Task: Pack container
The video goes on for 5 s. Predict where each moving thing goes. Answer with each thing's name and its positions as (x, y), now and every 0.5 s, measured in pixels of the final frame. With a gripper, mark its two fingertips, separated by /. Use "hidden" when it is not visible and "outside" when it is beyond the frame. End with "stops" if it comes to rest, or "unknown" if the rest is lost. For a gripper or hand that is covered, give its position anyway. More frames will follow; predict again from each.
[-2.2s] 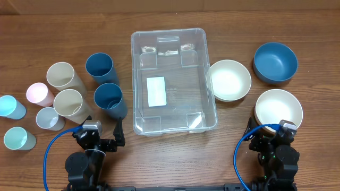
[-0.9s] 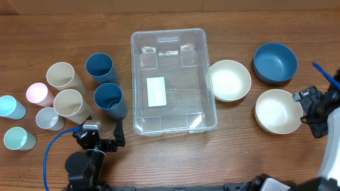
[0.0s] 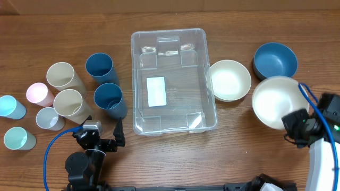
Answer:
cream bowl: (280, 102) (181, 60) (171, 67) (167, 76) (167, 76) (167, 76) (167, 76) (166, 73) (165, 69) stops
blue bowl: (275, 63) (275, 63) (275, 63) (275, 63) (258, 65) (217, 69) (175, 74) (166, 71) (165, 67) stops
cream bowl: (230, 81) (230, 81) (230, 81) (230, 81) (230, 81) (230, 81) (230, 81) (230, 81) (230, 81) (230, 81) (234, 62)
right gripper: (289, 118)/(291, 123) (199, 66)/(203, 67) (212, 53)/(216, 56) (262, 51)/(266, 55) (265, 71)/(270, 75) (228, 71)/(232, 74) (190, 72)/(195, 73) (205, 70)/(209, 72) (234, 68)/(237, 71) (246, 76)/(250, 80) (248, 73)/(252, 76)

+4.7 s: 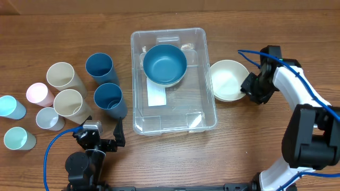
cream bowl: (230, 81) (237, 50) (166, 58) (165, 63) stops
small light blue cup: (11, 107) (11, 107) (11, 107) (11, 107) (11, 107) hidden (11, 107) (11, 107) (11, 103) (57, 77) (158, 47)
left gripper: (89, 116)/(120, 117) (89, 116)/(120, 117) (89, 116)/(120, 117) (89, 116)/(120, 117) (51, 121)/(87, 114) (47, 97)/(64, 95) (22, 87)/(24, 91) (4, 102)/(8, 104) (2, 101)/(6, 103) (46, 78)/(49, 80) (149, 49)/(151, 52)
right gripper: (242, 86)/(246, 89) (251, 65)/(256, 67) (182, 62)/(186, 63) (290, 36)/(293, 41) (302, 42)/(305, 48) (307, 45)/(310, 50) stops

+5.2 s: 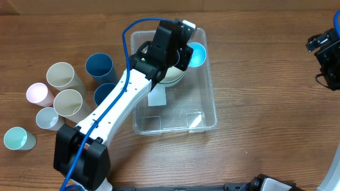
small pink cup: (40, 95) (40, 95) (40, 95) (39, 95) (38, 95) (99, 60) (150, 38) (174, 43) (191, 46) stops
small mint green cup: (20, 138) (20, 138) (20, 138) (20, 138) (20, 138) (20, 138) (20, 138) (20, 138) (20, 138) (20, 138) (12, 123)
left gripper: (189, 56)/(191, 58) (187, 51)/(189, 53) (141, 63)/(144, 65) (89, 78)/(92, 80) (36, 92)/(40, 95) (88, 63)/(91, 66) (127, 43)/(129, 47) (121, 47)/(123, 52) (80, 63)/(82, 68) (12, 110)/(15, 113) (10, 120)/(12, 122)

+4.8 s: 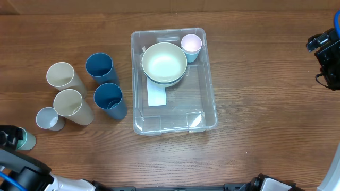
small mint green cup: (21, 138) (2, 105) (122, 39) (166, 41) (192, 43) stops
small grey cup: (50, 119) (50, 119) (50, 119) (50, 119) (51, 119) (52, 119) (53, 118) (77, 103) (137, 64) (190, 31) (191, 35)
left gripper: (18, 135)/(22, 137) (0, 103)/(0, 105) (109, 39)/(112, 42) (155, 38)/(158, 40) (165, 48)/(168, 50) (121, 75)/(124, 76) (76, 101)/(80, 103) (72, 103)/(76, 104) (130, 66)/(133, 68) (181, 36)/(183, 37) (152, 42)/(158, 43)

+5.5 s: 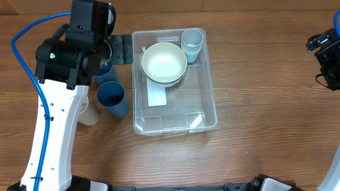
tall cream cup: hidden hidden hidden hidden (66, 80) (63, 75) (143, 59) (180, 66) (197, 70) stops
tall dark blue cup: (102, 71) (102, 71) (102, 71) (102, 71) (102, 71) (102, 71) hidden (102, 71) (102, 71) (102, 71) (125, 63)
left gripper: (123, 49)/(132, 49) (124, 51)/(133, 50) (124, 53)/(133, 52) (123, 54)/(132, 54) (44, 69)/(50, 65) (48, 75)/(52, 73) (128, 67)/(132, 68) (168, 64)/(172, 65) (104, 59)/(111, 58) (89, 62)/(94, 62) (111, 61)/(116, 61)

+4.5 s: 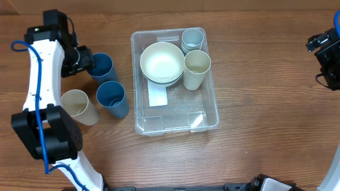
tall dark blue cup: (102, 71) (125, 63) (162, 72) (184, 86) (186, 89) stops
tall cream cup: (79, 107) (79, 107) (79, 107) (79, 107) (79, 107) (75, 98) (64, 75) (188, 52) (198, 63) stops
left gripper: (89, 62)/(94, 62) (111, 61)/(116, 61) (152, 70)/(156, 71) (162, 80)/(167, 82) (107, 87)/(114, 87) (54, 94)/(60, 91) (53, 82)/(57, 80) (177, 54)/(181, 56) (185, 57)/(189, 59) (92, 59)/(99, 58) (103, 85)/(108, 84)

